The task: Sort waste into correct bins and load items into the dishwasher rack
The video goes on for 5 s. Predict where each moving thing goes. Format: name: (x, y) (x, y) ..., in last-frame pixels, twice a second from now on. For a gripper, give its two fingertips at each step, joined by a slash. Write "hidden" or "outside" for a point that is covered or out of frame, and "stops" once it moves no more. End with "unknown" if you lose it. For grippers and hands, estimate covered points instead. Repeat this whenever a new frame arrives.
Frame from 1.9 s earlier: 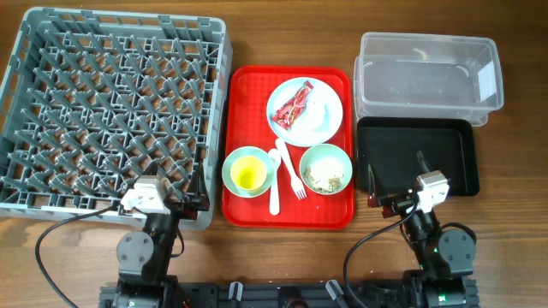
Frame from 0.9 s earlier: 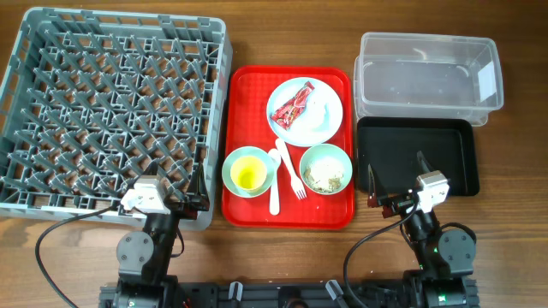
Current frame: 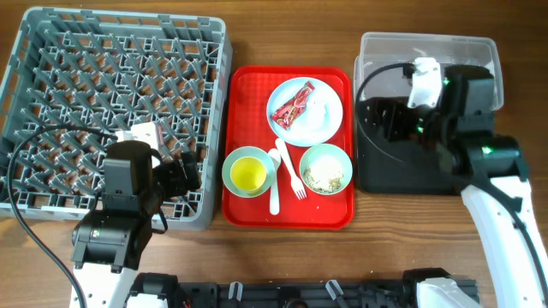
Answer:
crumpled white napkin: (316, 113) (316, 113) hidden hidden (422, 86) (422, 86) (422, 86) (422, 86) (422, 86) hidden (422, 86)
red snack wrapper: (292, 106) (292, 106) (292, 106) (292, 106) (292, 106) (292, 106) (293, 107) (306, 105) (367, 92) (391, 86) (391, 86)
robot's right gripper: (357, 106)/(397, 104) (302, 109)/(334, 106) (326, 92)/(328, 93) (397, 54)/(428, 71) (303, 71)/(347, 78) (283, 71)/(314, 80) (275, 108)/(301, 115) (307, 109)/(307, 109) (400, 50)/(422, 68) (386, 91)/(425, 98) (292, 174)/(313, 166)

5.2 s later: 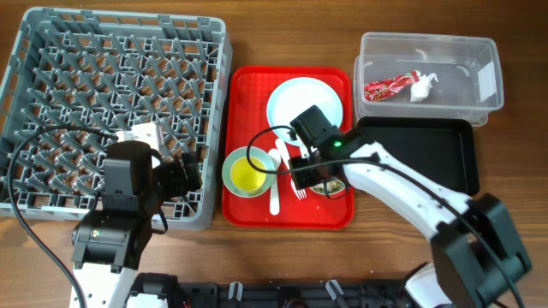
light green bowl: (325, 169) (328, 167) (365, 147) (389, 135) (392, 135) (395, 126) (386, 126) (371, 123) (368, 107) (360, 77) (333, 75)
rice and food scraps: (325, 175) (327, 173) (367, 153) (392, 148) (394, 159) (394, 158) (394, 156) stops
robot's right gripper: (293, 176)/(310, 172) (302, 175)/(304, 175) (355, 130)/(355, 130) (379, 125)/(379, 126) (400, 120)/(400, 120) (408, 111)/(408, 111) (408, 108)/(408, 108) (378, 108)/(378, 109) (379, 108)/(379, 108) (361, 86)/(361, 86) (349, 41)/(349, 41)

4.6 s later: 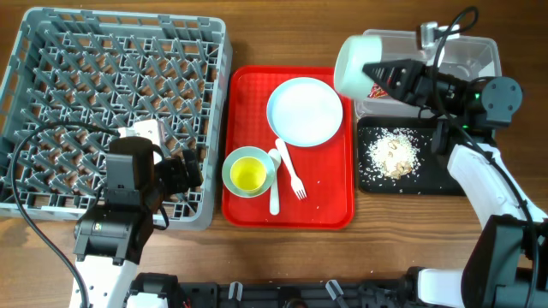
light green bowl: (357, 67) (325, 78) (305, 107) (303, 112) stops
yellow cup: (248, 173) (248, 173) (248, 173) (248, 173) (254, 174) (265, 145) (275, 114) (264, 126) (263, 128) (263, 127) (220, 127)
robot's left gripper: (150, 161)/(195, 154) (150, 161)/(195, 154) (150, 161)/(195, 154) (150, 161)/(195, 154) (150, 161)/(195, 155) (174, 150)/(216, 147) (247, 118)/(264, 140) (265, 117)/(275, 148) (271, 121)/(278, 148) (271, 124)/(277, 142) (224, 120)/(236, 124)
robot's right gripper: (364, 68)/(364, 68) (328, 54)/(328, 54) (287, 119)/(289, 118) (275, 137)/(289, 132) (266, 173)/(268, 173) (313, 114)/(313, 114) (291, 117)/(292, 117) (279, 129)/(279, 129) (279, 131)/(279, 131) (278, 131)/(280, 131) (305, 122)/(316, 122)

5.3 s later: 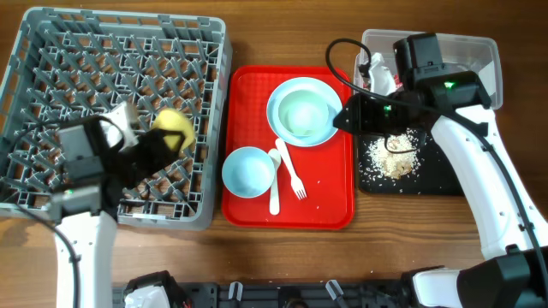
light green bowl: (303, 112) (303, 112) (303, 112) (303, 112) (303, 112) (303, 112) (303, 112) (303, 112) (303, 112) (303, 112) (294, 104)
yellow cup: (173, 130) (155, 148) (138, 165) (134, 169) stops
light blue bowl: (248, 172) (248, 172) (248, 172) (248, 172) (248, 171) (234, 133) (172, 78) (147, 85) (132, 104) stops
robot's left gripper: (162, 149)/(179, 139) (117, 177)/(137, 161) (111, 167)/(146, 140) (222, 145)/(263, 146) (276, 185)/(280, 186) (256, 121)/(256, 121) (183, 73)/(183, 73) (148, 82)/(148, 80) (124, 123)/(137, 97) (200, 89)/(237, 92) (305, 100)/(335, 121)
robot's right gripper: (337, 123)/(352, 126) (351, 127)/(367, 129) (351, 129)/(367, 131) (393, 122)/(427, 136) (393, 125)/(427, 137) (393, 126)/(427, 138) (393, 126)/(427, 138) (393, 127)/(427, 139) (393, 127)/(427, 138) (407, 133)/(444, 149) (417, 133)/(458, 153)

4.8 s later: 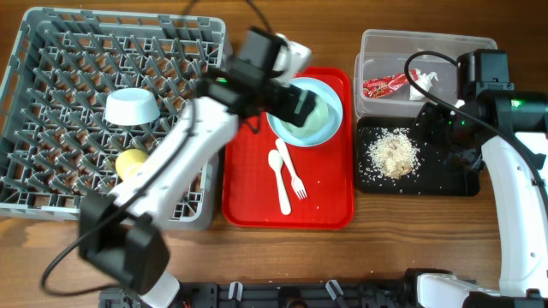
light green bowl: (303, 112) (280, 93) (256, 73) (233, 54) (179, 66) (160, 77) (172, 69) (176, 75) (165, 90) stops
robot's left gripper: (277, 85)/(313, 106) (306, 117)/(321, 128) (311, 121)/(311, 121) (240, 54)/(240, 54) (175, 59)/(175, 59) (146, 65)/(146, 65) (160, 57)/(160, 57) (170, 66)/(170, 66) (139, 93)/(145, 77) (157, 97)/(191, 79) (232, 150)/(274, 138)

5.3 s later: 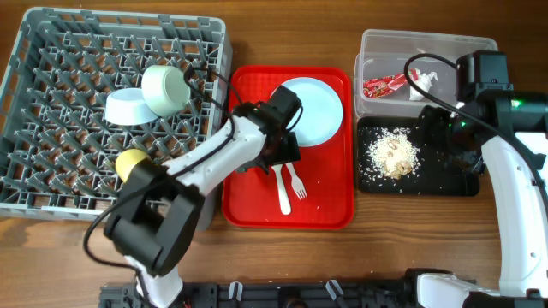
white plastic spoon: (280, 181) (280, 181) (279, 181) (278, 181) (271, 166) (267, 165) (265, 164) (265, 165) (267, 170) (255, 168) (221, 152)
robot's left gripper: (250, 163)/(289, 156) (251, 167)/(285, 160) (256, 167)/(277, 163) (261, 167)/(276, 164) (268, 164)/(271, 163) (248, 155)/(266, 149) (246, 147)/(264, 140) (242, 153)/(259, 147) (257, 152)/(266, 148) (260, 151)/(260, 151) (217, 116)/(218, 116)

